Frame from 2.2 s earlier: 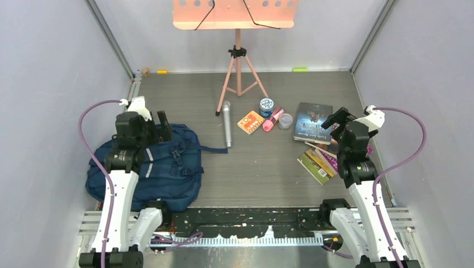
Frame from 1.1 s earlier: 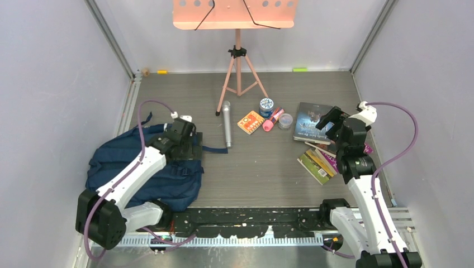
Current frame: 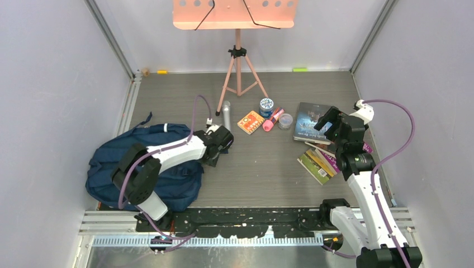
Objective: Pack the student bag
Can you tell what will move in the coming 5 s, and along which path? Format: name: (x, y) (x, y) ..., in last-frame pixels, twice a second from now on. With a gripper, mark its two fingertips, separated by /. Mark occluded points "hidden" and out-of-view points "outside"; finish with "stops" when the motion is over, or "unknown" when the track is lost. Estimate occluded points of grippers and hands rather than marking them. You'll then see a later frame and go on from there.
navy blue backpack: (145, 167) (160, 163) (175, 158) (187, 155) (194, 155) (201, 154) (203, 154) (211, 150) (223, 145) (239, 142) (239, 142)
silver microphone: (227, 124) (227, 124) (227, 124) (228, 124) (228, 124) (229, 124) (229, 124) hidden hidden (249, 115) (249, 115)
robot's left gripper: (191, 157)/(206, 161) (196, 158)/(197, 158) (212, 150)/(212, 150) (240, 145)/(241, 145) (244, 133)/(261, 136) (179, 132)/(197, 125) (165, 139)/(182, 129) (159, 138)/(176, 127) (166, 141)/(182, 131) (179, 161)/(190, 150) (184, 162)/(192, 153)
robot's right gripper: (321, 119)/(341, 130) (321, 119)/(341, 130) (303, 120)/(322, 127) (281, 126)/(299, 132) (282, 131)/(302, 136) (256, 147)/(274, 148) (246, 152)/(260, 152) (249, 149)/(250, 149) (271, 136)/(272, 136) (286, 136)/(287, 136) (286, 137)/(287, 137)

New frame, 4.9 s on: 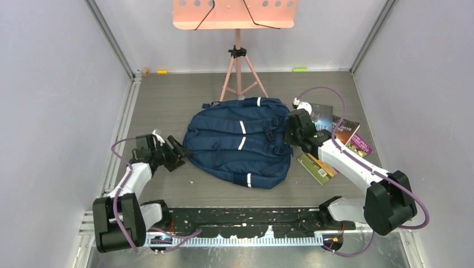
navy blue backpack: (239, 142) (237, 142) (236, 133) (240, 130) (245, 129) (247, 128) (249, 128) (267, 105) (250, 125) (235, 140) (232, 141)
robot's left gripper: (184, 162)/(192, 153) (190, 151)/(190, 151) (191, 122)/(191, 122) (201, 123)/(202, 123) (203, 122)/(203, 122) (203, 121)/(203, 121) (200, 118)/(206, 118) (183, 108)/(200, 110) (174, 117)/(194, 117) (177, 121)/(195, 126) (185, 126)/(201, 133)
robot's right gripper: (286, 136)/(287, 137) (279, 134)/(297, 135) (261, 131)/(281, 125) (221, 157)/(240, 143) (210, 158)/(231, 143) (220, 147)/(239, 136) (237, 137)/(239, 136) (268, 116)/(271, 115) (265, 120)/(268, 118) (249, 144)/(251, 142) (246, 146)/(249, 144)

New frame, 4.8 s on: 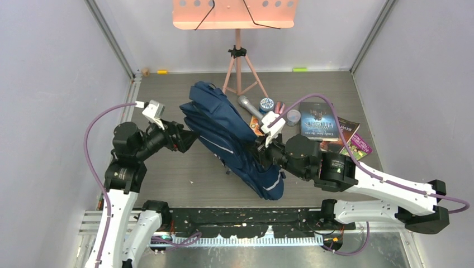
navy blue backpack: (232, 141) (233, 143) (229, 137) (228, 136) (229, 136) (216, 125) (196, 115) (193, 110) (191, 109) (198, 108) (204, 117)
robot's left gripper: (184, 125)/(199, 132) (181, 126)/(199, 137) (168, 107)/(190, 122) (175, 92)/(196, 110) (194, 92)/(202, 103) (189, 97)/(189, 97) (177, 96)/(177, 97) (170, 85)/(171, 85) (169, 83)/(170, 83) (171, 83)/(172, 83) (178, 86)/(178, 86)
robot's right gripper: (245, 145)/(247, 143) (248, 150)/(250, 148) (241, 145)/(243, 143) (241, 145)/(242, 143) (240, 146)/(242, 144) (240, 130)/(244, 127) (238, 115)/(260, 109) (242, 126)/(263, 118) (236, 122)/(251, 115) (242, 119)/(242, 119) (262, 129)/(262, 129)

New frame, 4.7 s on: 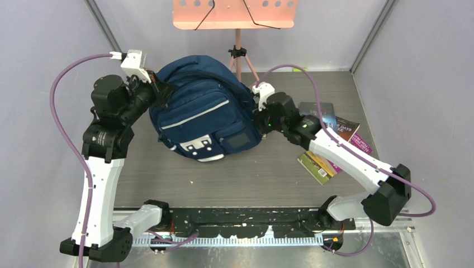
navy blue backpack: (204, 108) (204, 127) (203, 145) (203, 153) (204, 155) (205, 150) (206, 144) (209, 141) (211, 140) stops
robot's left gripper: (174, 84)/(174, 84) (181, 88)/(181, 88) (164, 114)/(165, 114) (154, 126)/(172, 119) (160, 134)/(179, 128) (166, 135)/(184, 130) (177, 137)/(195, 135) (200, 158)/(214, 160) (206, 181)/(222, 183) stops
robot's right gripper: (253, 123)/(253, 122) (259, 130)/(260, 130) (242, 124)/(242, 124) (223, 120)/(237, 114) (240, 136)/(258, 137) (234, 163)/(246, 166) (244, 146)/(244, 146) (259, 127)/(259, 127) (254, 120)/(269, 123) (251, 153)/(267, 158) (244, 164)/(258, 170)

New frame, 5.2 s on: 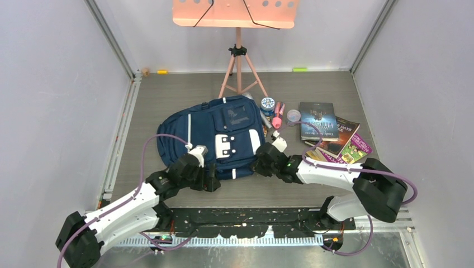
navy blue backpack: (213, 138) (211, 132) (211, 130) (210, 130) (210, 130) (211, 128) (212, 127) (215, 125) (217, 125) (215, 128) (214, 131)
robot's left gripper: (203, 181)/(219, 183) (205, 174)/(220, 180) (203, 172)/(215, 173) (205, 167)/(214, 167) (210, 160)/(212, 160) (208, 157)/(208, 157) (198, 158)/(199, 158) (185, 155)/(185, 155) (180, 151)/(181, 151) (179, 154)/(180, 154) (182, 156)/(183, 156)
robot's right gripper: (251, 167)/(252, 167) (249, 146)/(249, 146) (247, 139)/(247, 139) (246, 137)/(246, 137) (245, 135)/(246, 135) (247, 133)/(248, 134) (251, 133)/(252, 134) (255, 135)/(255, 135) (256, 135)/(257, 135) (253, 130)/(271, 129) (208, 155)/(220, 142)

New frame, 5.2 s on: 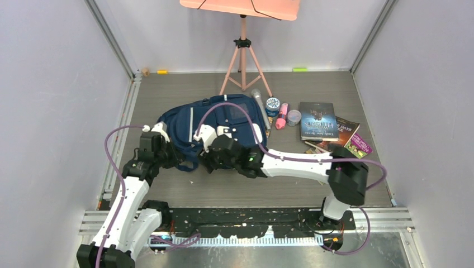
navy blue backpack: (213, 132) (213, 132) (214, 132) (217, 131) (216, 134) (215, 140) (218, 142) (219, 141) (219, 141) stops
robot's left gripper: (183, 157)/(184, 157) (184, 157)/(184, 157) (182, 157)/(183, 157) (178, 153)/(179, 153) (169, 153)/(170, 153) (163, 152)/(163, 152) (170, 147)/(170, 147) stops
robot's right gripper: (200, 161)/(210, 150) (195, 157)/(198, 153) (197, 156)/(197, 156) (202, 156)/(202, 156) (204, 165)/(204, 165) (203, 173)/(203, 173) (198, 175)/(203, 168) (181, 161)/(192, 148) (179, 160)/(188, 148) (181, 153)/(182, 153) (186, 157)/(187, 157)

